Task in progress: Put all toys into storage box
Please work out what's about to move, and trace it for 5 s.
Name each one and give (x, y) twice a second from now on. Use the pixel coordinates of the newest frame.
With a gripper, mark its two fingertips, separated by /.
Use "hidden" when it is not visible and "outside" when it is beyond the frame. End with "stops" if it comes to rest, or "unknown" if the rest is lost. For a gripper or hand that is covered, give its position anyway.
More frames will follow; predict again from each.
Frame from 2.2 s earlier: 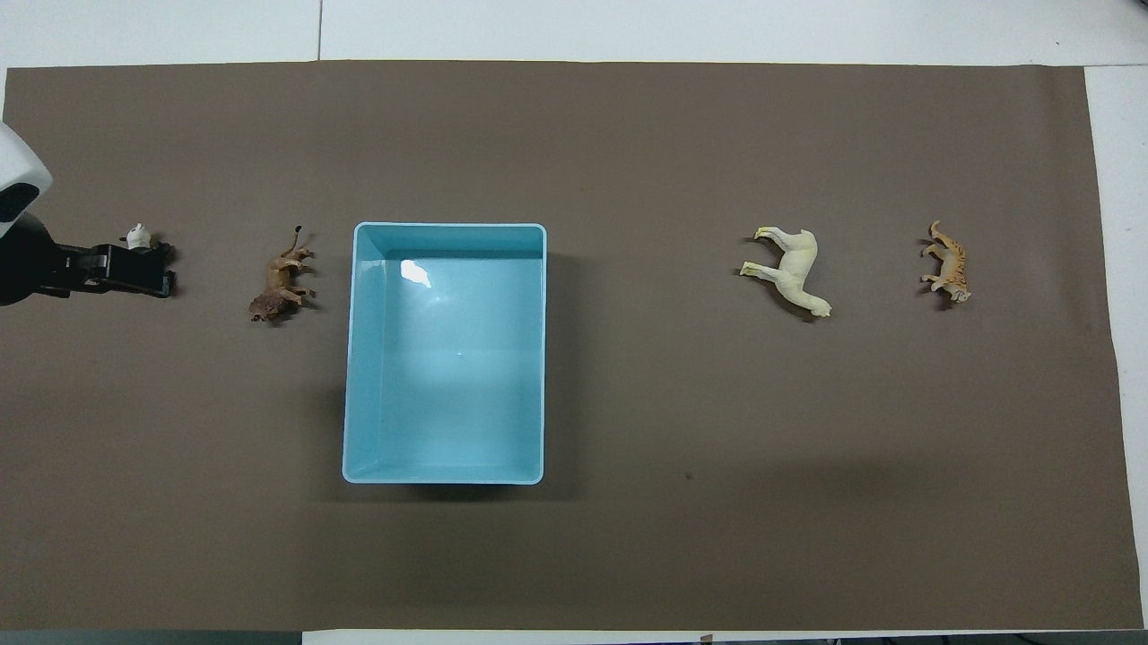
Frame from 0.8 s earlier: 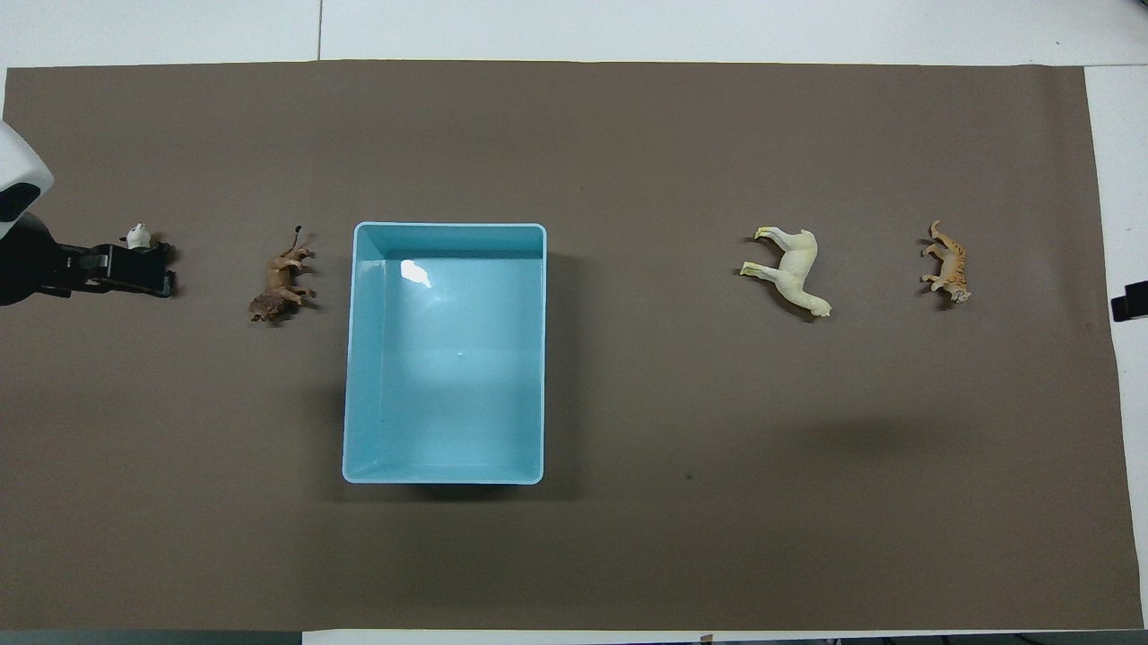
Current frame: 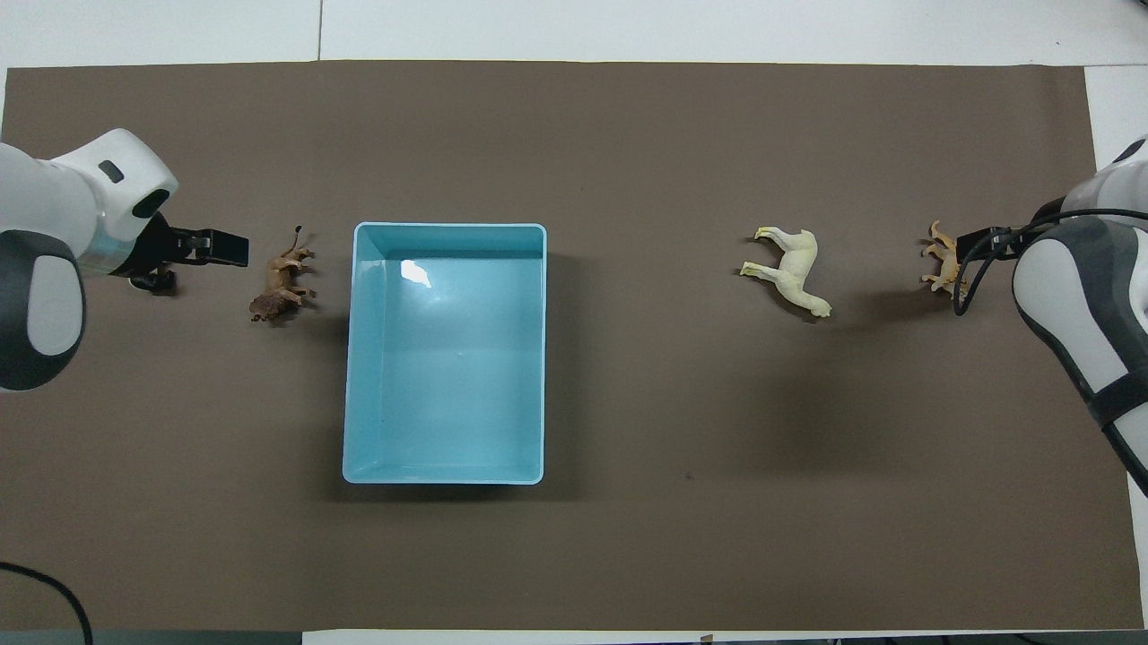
brown toy lion: (282, 283) (282, 283) (282, 283) (280, 283) (280, 283) (280, 284) (278, 285) (250, 260) (237, 236) (335, 270) (447, 334)
orange toy tiger: (947, 263) (947, 263) (947, 263) (941, 265) (959, 251) (863, 238) (553, 294) hidden (441, 342) stops
robot's left gripper: (245, 254)/(172, 253) (295, 282)/(232, 278) (305, 296)/(243, 292) (316, 303)/(255, 299) (312, 301)/(251, 297) (315, 288)/(254, 284) (309, 287)/(267, 285) (296, 278)/(254, 277) (278, 232)/(226, 236) (437, 288)/(385, 305) (435, 295)/(361, 322)
robot's right gripper: (1027, 253)/(958, 254) (988, 250)/(924, 252) (977, 257)/(915, 259) (952, 262)/(927, 262) (966, 250)/(941, 251) (935, 224)/(901, 221) (575, 291)/(542, 276) (465, 331)/(429, 308) (550, 313)/(490, 264) (780, 230)/(713, 199) (832, 258)/(771, 237)

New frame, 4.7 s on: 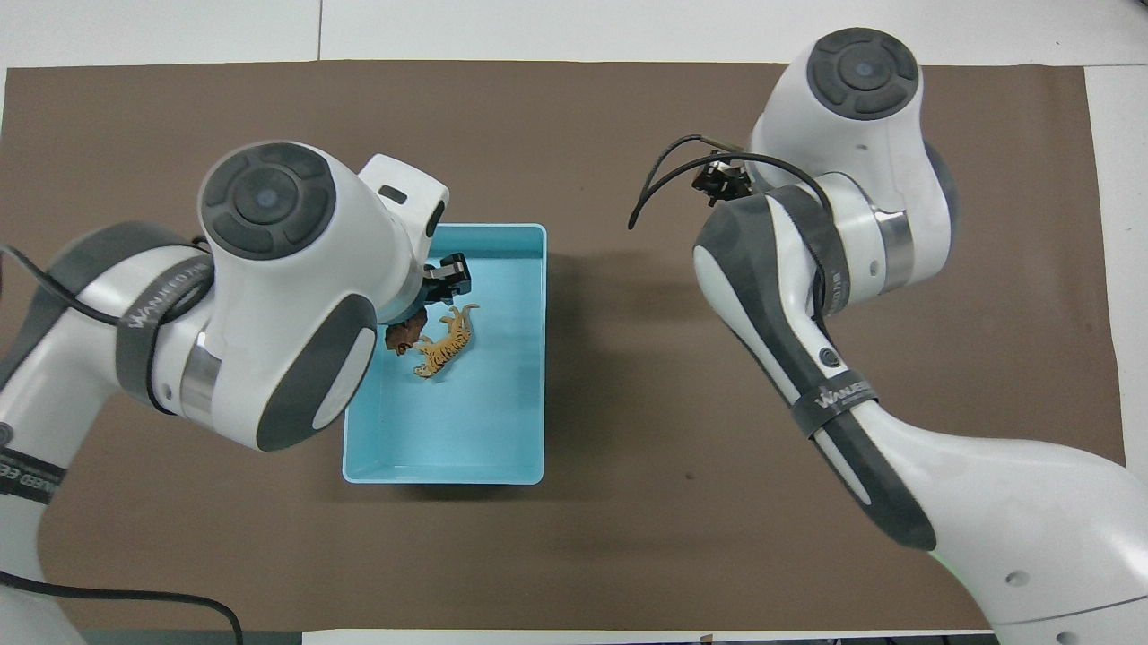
brown toy lion: (411, 303) (478, 361) (508, 387) (508, 387) hidden hidden hidden (504, 416) stops
cream toy llama: hidden (791, 271) (791, 271) (792, 272) (596, 260) (488, 280) (475, 299) stops
black and white toy panda: hidden (147, 262) (147, 262) (147, 262) (147, 262) (147, 262) (146, 262) (142, 259) (163, 233) (272, 220) (403, 312)
robot's left gripper: (459, 306)/(386, 332) (343, 261)/(266, 279) (165, 221)/(89, 235) (139, 213)/(70, 222) (145, 233)/(77, 234) (160, 242)/(95, 242) (172, 249)/(108, 248) (166, 246)/(130, 245) (181, 217)/(147, 220) (290, 214)/(280, 216) (425, 301)/(415, 304)
robot's right gripper: (826, 241)/(763, 215) (832, 263)/(771, 243) (824, 274)/(768, 260) (806, 271)/(778, 265) (622, 256)/(589, 241) (473, 291)/(446, 266) (525, 312)/(474, 253) (786, 195)/(725, 137) (1008, 151)/(931, 133) (1131, 186)/(1039, 183) outside/(1116, 271)

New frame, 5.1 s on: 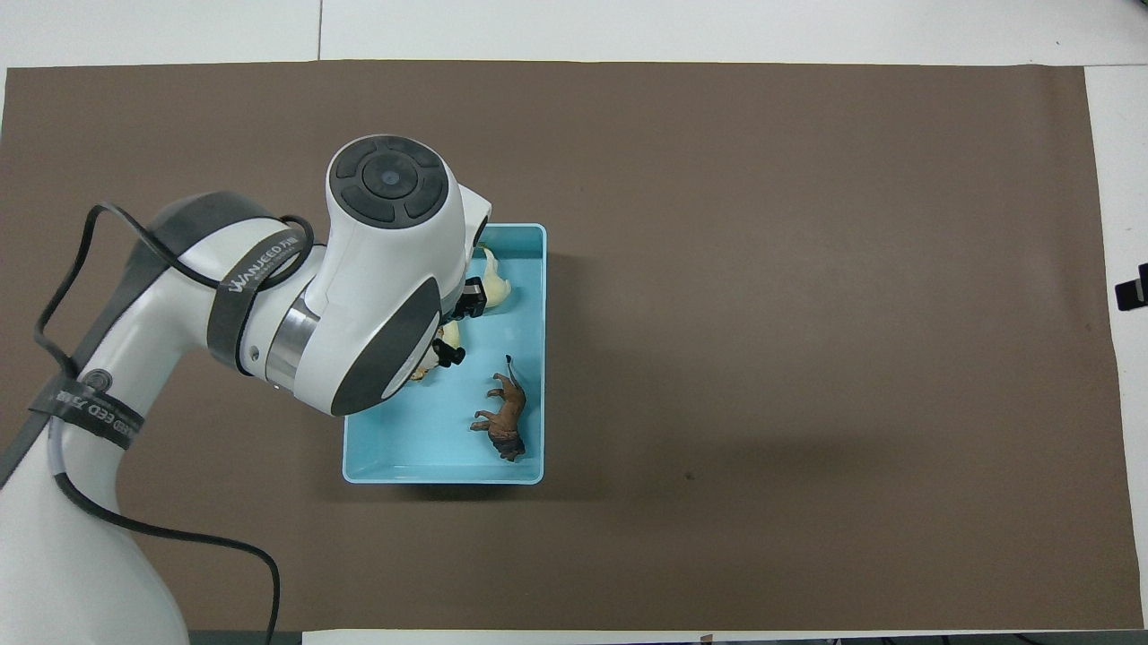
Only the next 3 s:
black and white toy panda: (436, 335) (436, 361) (428, 373) stops
robot's left gripper: (429, 321)/(420, 324) (447, 323)/(391, 341) (399, 275)/(324, 296) (235, 225)/(148, 236) (105, 293)/outside (95, 313)/outside (115, 316)/(9, 325)
robot's right gripper: outside/(1129, 298) outside/(1140, 305) outside outside/(1146, 324) outside/(1141, 342) stops

